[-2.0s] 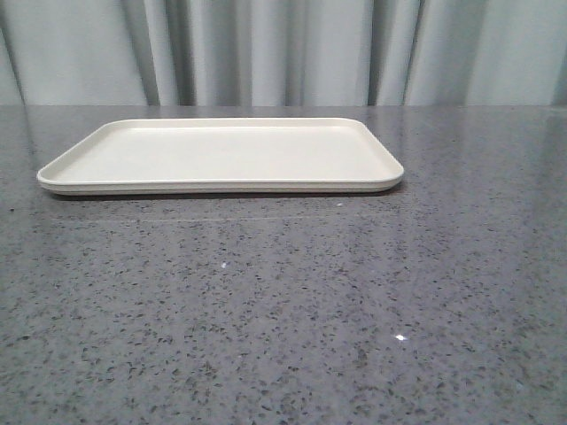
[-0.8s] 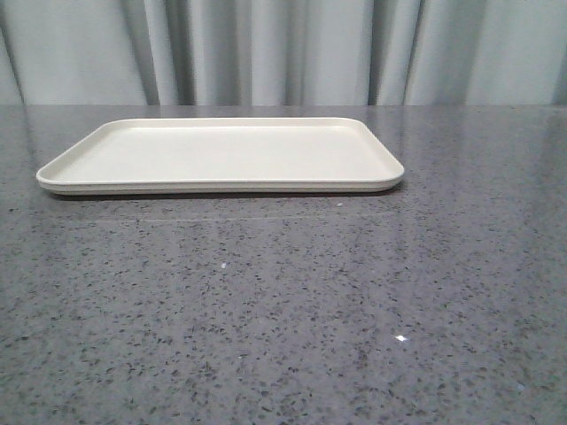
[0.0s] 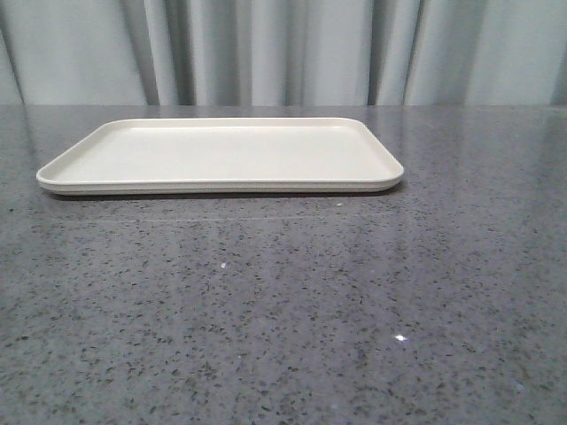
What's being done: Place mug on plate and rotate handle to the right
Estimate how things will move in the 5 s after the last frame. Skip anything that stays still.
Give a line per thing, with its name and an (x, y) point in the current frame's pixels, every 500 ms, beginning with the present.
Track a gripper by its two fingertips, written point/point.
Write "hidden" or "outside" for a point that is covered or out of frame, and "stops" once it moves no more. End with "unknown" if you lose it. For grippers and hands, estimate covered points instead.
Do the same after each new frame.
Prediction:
white smiley mug with black handle: hidden hidden hidden hidden hidden hidden hidden (133, 61) (193, 88) (234, 110) (234, 117)
left gripper: outside outside outside outside outside outside outside (86, 25)/(95, 20) (151, 55)/(160, 50) (196, 80)/(204, 75) (197, 88)/(206, 82)

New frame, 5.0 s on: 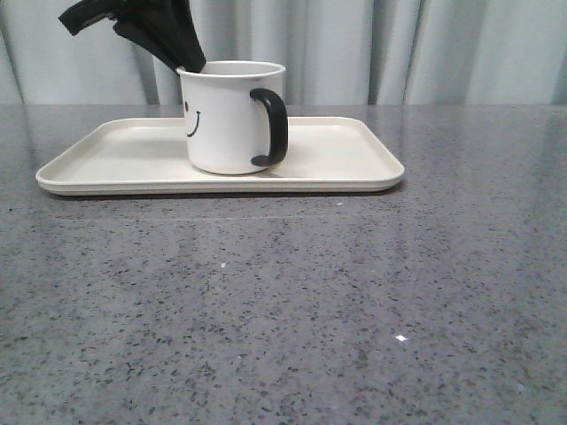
white smiley mug with black handle: (234, 117) (236, 118) (237, 118) (237, 118) (237, 118) (237, 118) (237, 118) (237, 118) (237, 118) (238, 115) (242, 99)
left gripper: (197, 88)/(206, 82) (192, 94)/(210, 87) (164, 78)/(207, 66) (128, 31)/(190, 14) outside outside outside outside outside outside outside
right gripper: outside outside outside outside outside outside outside (296, 13)/(352, 25) (245, 72)/(303, 76) (266, 92)/(289, 95) (267, 75)/(278, 77)

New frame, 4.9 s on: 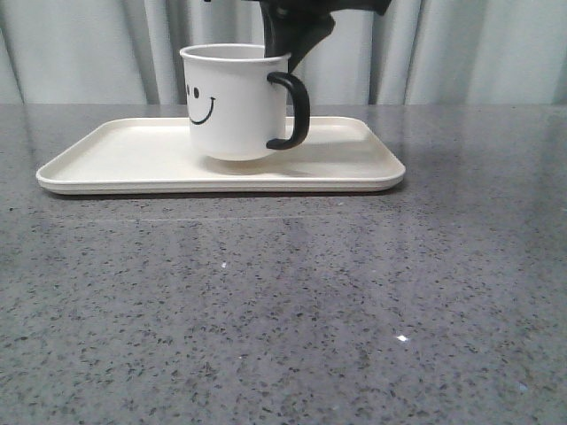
white smiley mug with black handle: (242, 102) (242, 87) (242, 79) (243, 103) (242, 117) (237, 119) stops
right gripper: (270, 79)/(282, 81) (253, 62)/(265, 60) (240, 53)/(251, 49) (240, 79)/(251, 76) (238, 95)/(249, 91) (229, 94)/(249, 89) (247, 34)/(280, 24) outside outside outside outside

